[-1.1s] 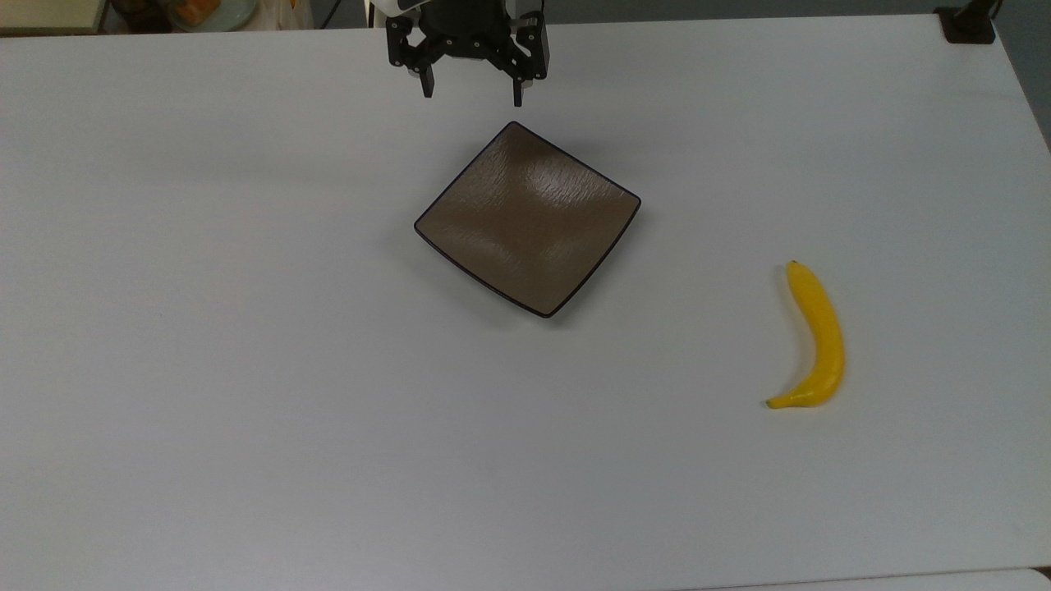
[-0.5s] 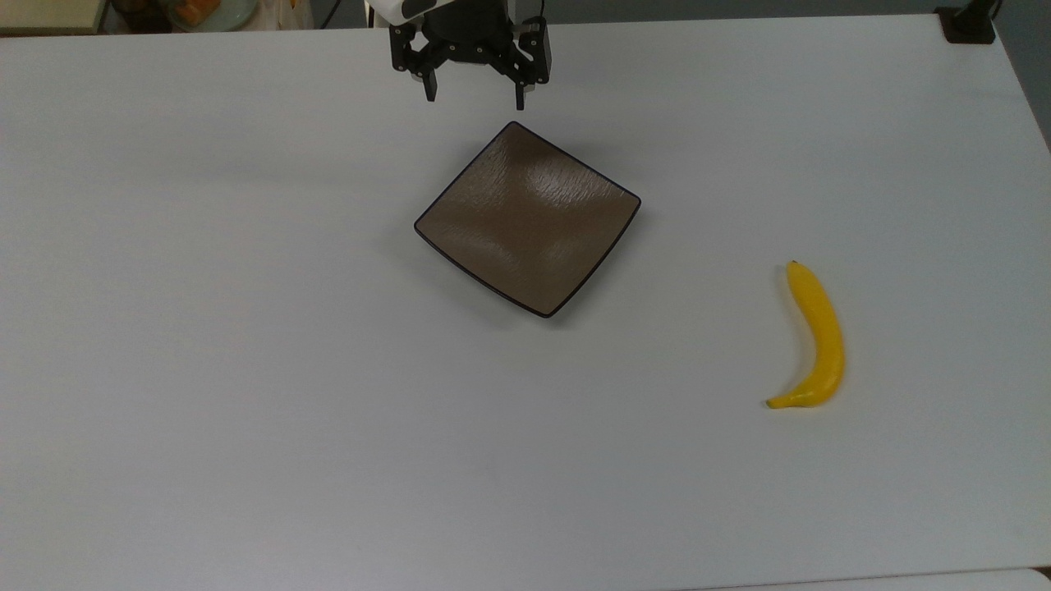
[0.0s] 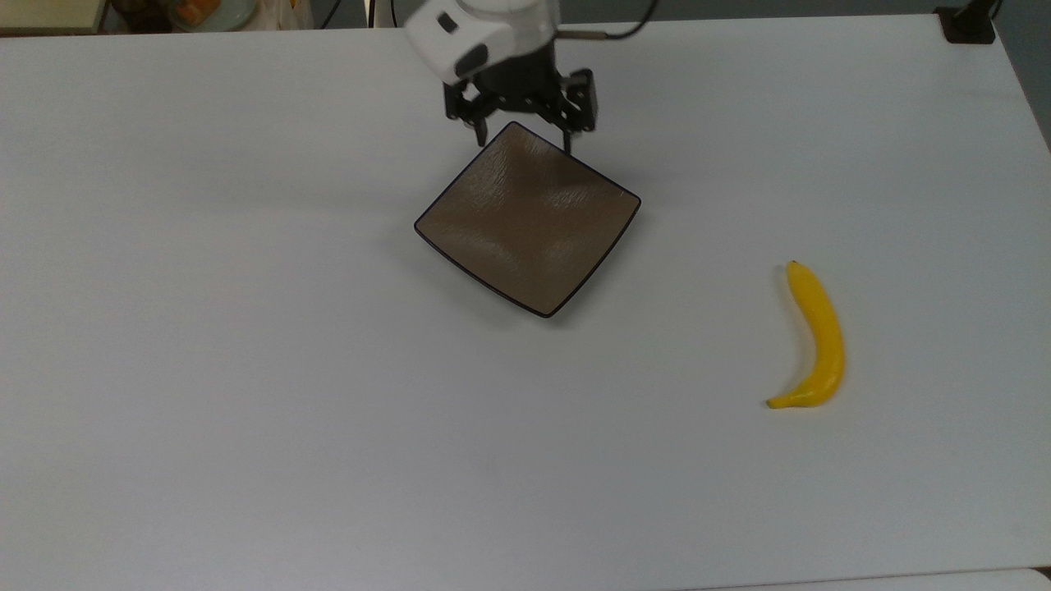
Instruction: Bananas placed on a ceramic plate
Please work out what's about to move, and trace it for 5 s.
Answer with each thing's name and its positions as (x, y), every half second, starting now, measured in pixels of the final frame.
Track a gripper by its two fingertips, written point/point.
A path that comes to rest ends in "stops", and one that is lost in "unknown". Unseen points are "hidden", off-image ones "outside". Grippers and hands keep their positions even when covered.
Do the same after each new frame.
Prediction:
yellow banana: (823, 343) (823, 343) (823, 343) (823, 343) (822, 344) (820, 349) (760, 315) (626, 265) (545, 222) (545, 213) (534, 215)
gripper: (486, 140)/(563, 148) (636, 221)/(714, 229) (737, 284)/(815, 292) (779, 325)/(855, 329) (801, 334)/(853, 335) (813, 344)/(839, 344) (762, 309)/(790, 309) (619, 231)/(645, 233) (526, 200)/(580, 204) (508, 172)/(584, 178) (439, 125)/(520, 134)

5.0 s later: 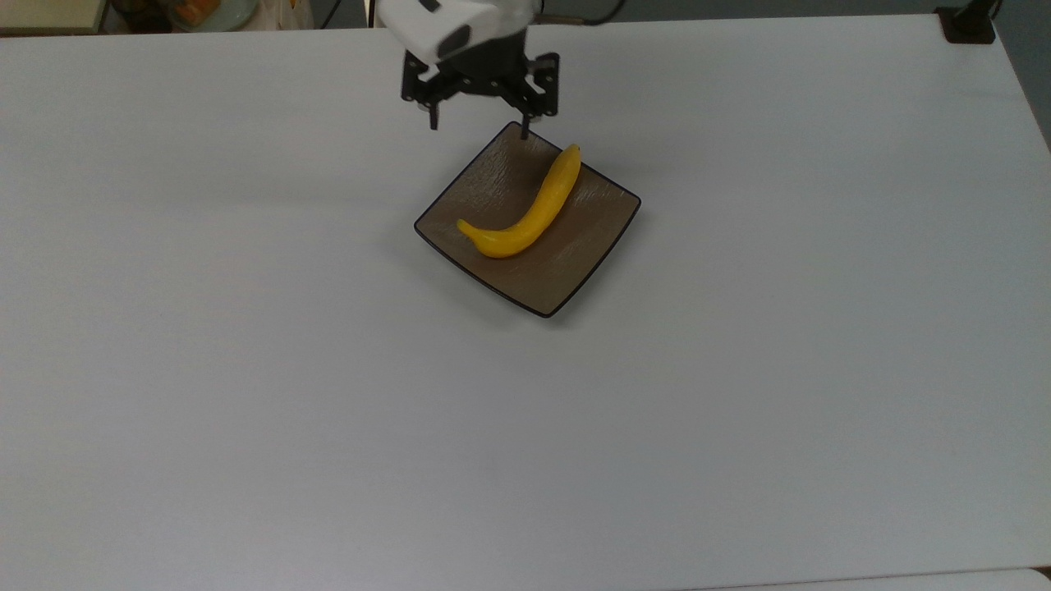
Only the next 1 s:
gripper: (439, 125)/(520, 134) (405, 96)/(488, 102) (384, 91)/(466, 98)

